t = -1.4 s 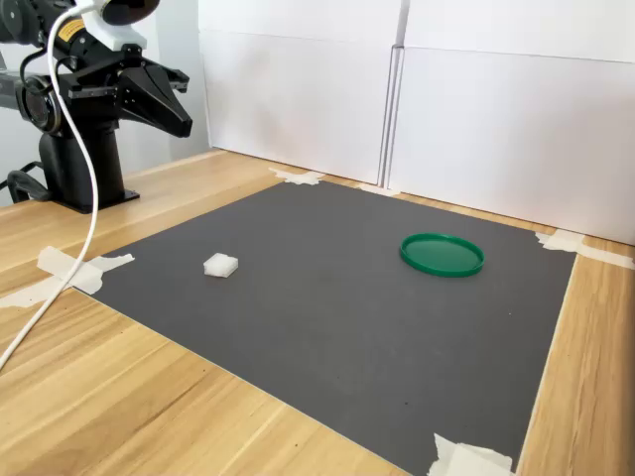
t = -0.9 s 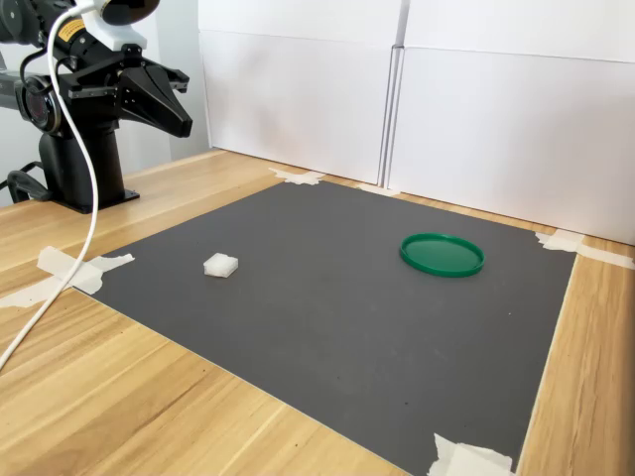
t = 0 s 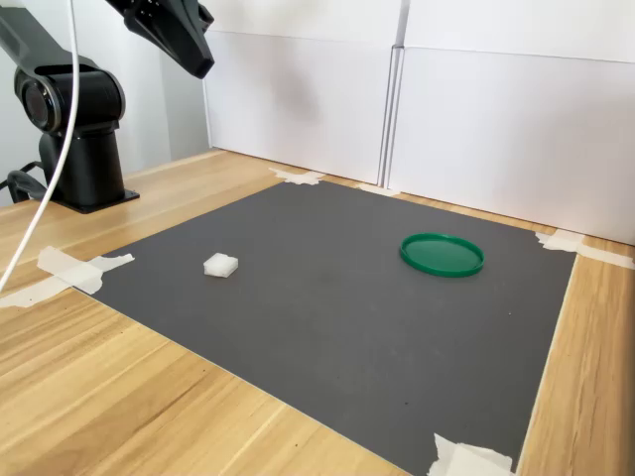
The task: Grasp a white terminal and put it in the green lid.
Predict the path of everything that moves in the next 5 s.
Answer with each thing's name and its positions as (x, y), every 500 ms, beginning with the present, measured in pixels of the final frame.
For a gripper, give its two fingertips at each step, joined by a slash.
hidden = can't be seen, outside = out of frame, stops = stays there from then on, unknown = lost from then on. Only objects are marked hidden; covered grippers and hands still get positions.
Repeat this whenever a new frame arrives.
black robot gripper: (205, 71)/(201, 69) (230, 126)/(226, 124) (235, 149)/(233, 146) (217, 181)/(211, 175) (232, 197)/(210, 179) (225, 229)/(199, 210) (228, 261)/(203, 239) (240, 263)/(215, 243) (234, 278)/(211, 253) (233, 279)/(213, 256) (233, 277)/(216, 258)

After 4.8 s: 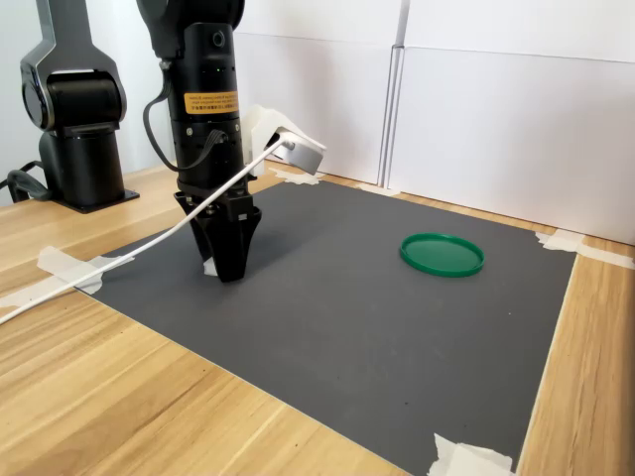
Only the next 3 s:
white terminal: (220, 265) (228, 257) (374, 176) (424, 225) (432, 242) stops
black robot gripper: (232, 280)/(213, 259) (237, 268)/(222, 251) (388, 183)/(363, 175) (438, 235)/(412, 221) (444, 253)/(419, 238) (372, 189)/(354, 179) (288, 113)/(279, 109)

